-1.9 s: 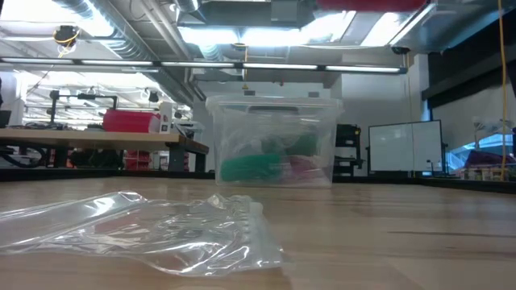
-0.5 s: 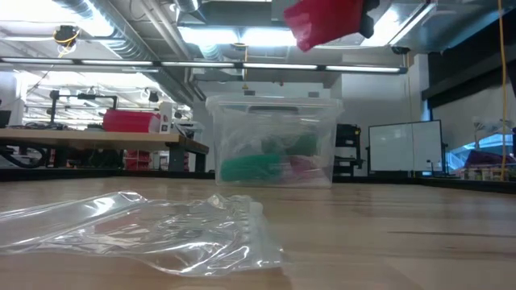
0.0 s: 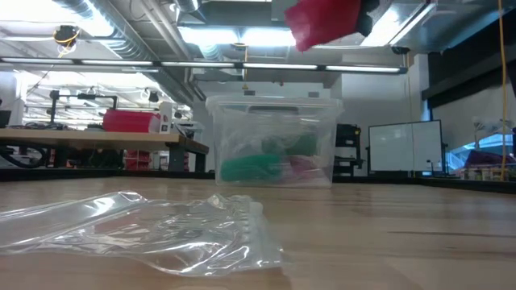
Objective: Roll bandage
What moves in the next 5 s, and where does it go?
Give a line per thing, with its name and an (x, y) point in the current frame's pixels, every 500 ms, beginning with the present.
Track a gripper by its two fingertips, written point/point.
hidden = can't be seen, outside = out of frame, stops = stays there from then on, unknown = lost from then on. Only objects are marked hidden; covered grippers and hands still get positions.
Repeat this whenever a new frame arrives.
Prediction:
red bandage: (322, 16) hidden (290, 1) hidden (296, 40) (314, 40) (329, 41) (323, 48) (325, 45) (324, 38) (322, 30)
robot's left gripper: outside outside outside outside (254, 40)/(254, 40) outside outside outside outside outside outside
robot's right gripper: (315, 31)/(321, 45) outside outside outside (346, 21)/(350, 44) (358, 21)/(360, 40) outside (371, 30)/(364, 48) (337, 29)/(332, 42) (329, 39)/(329, 39) (323, 35)/(323, 35)

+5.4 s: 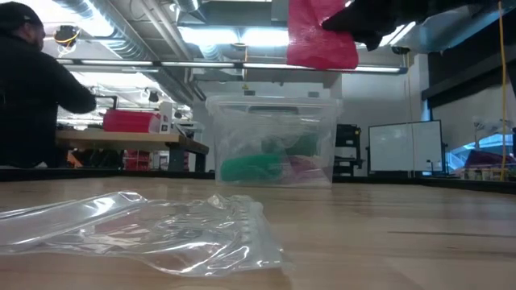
red bandage: (320, 26) (319, 32) (326, 27) hidden hidden hidden (311, 13) (324, 19) (307, 4) (312, 10) (308, 6)
robot's left gripper: outside outside outside outside outside outside (284, 31)/(284, 31) (303, 41)/(303, 41) outside outside outside
robot's right gripper: (322, 28)/(322, 35) (348, 13)/(343, 30) (338, 40)/(333, 53) (326, 41)/(325, 45) (343, 23)/(342, 23) outside outside outside outside (295, 29)/(295, 29) (294, 7)/(294, 8)

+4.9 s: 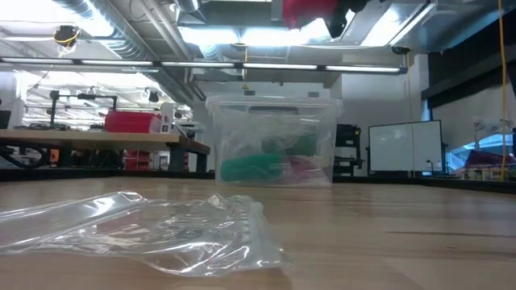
red bandage: (308, 6) hidden hidden hidden hidden hidden hidden hidden hidden (319, 47) (336, 56)
robot's left gripper: outside outside outside outside outside outside outside outside outside (291, 48)/(291, 48) (312, 65)/(312, 65)
robot's right gripper: (293, 16)/(293, 17) outside outside outside outside outside outside outside outside outside outside/(295, 10)

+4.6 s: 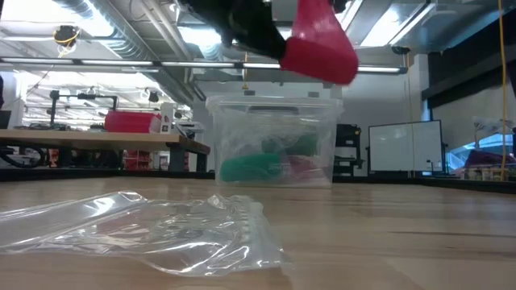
red bandage: (319, 47) (340, 58) (360, 129) (370, 82) (371, 61) (366, 57) (362, 53) (370, 40) (370, 28) (343, 23) (333, 19)
robot's left gripper: (294, 60)/(295, 60) (312, 62)/(312, 62) (311, 60)/(311, 60) (314, 2)/(315, 2) outside outside outside outside outside (292, 26)/(293, 26) (304, 35)/(305, 35)
robot's right gripper: outside outside/(295, 11) (313, 25)/(319, 42) outside/(373, 3) (428, 42)/(409, 68) (392, 66)/(380, 83) (366, 76)/(357, 86) (350, 74)/(349, 75) (368, 19)/(368, 19) outside outside

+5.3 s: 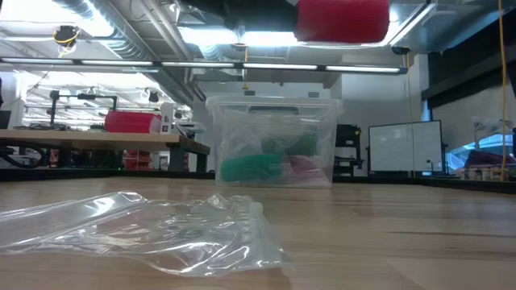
red bandage: (343, 17) hidden hidden hidden (321, 29) (314, 23) (305, 16) (302, 12) hidden (317, 2) (324, 2)
robot's left gripper: (310, 28)/(311, 28) outside outside outside (293, 13)/(293, 14) outside outside outside outside outside outside
robot's right gripper: outside outside outside outside outside outside outside/(363, 2) outside/(326, 8) outside outside (334, 13)/(334, 14)

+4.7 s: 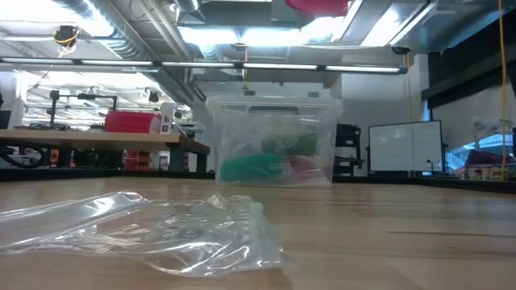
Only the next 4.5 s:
red bandage: (317, 2) (329, 2) (319, 1) (315, 1) (315, 1) (314, 0) hidden hidden hidden hidden
robot's right gripper: outside (334, 12)/(334, 12) outside/(334, 3) outside outside/(335, 8) outside (335, 3)/(335, 8) outside outside outside

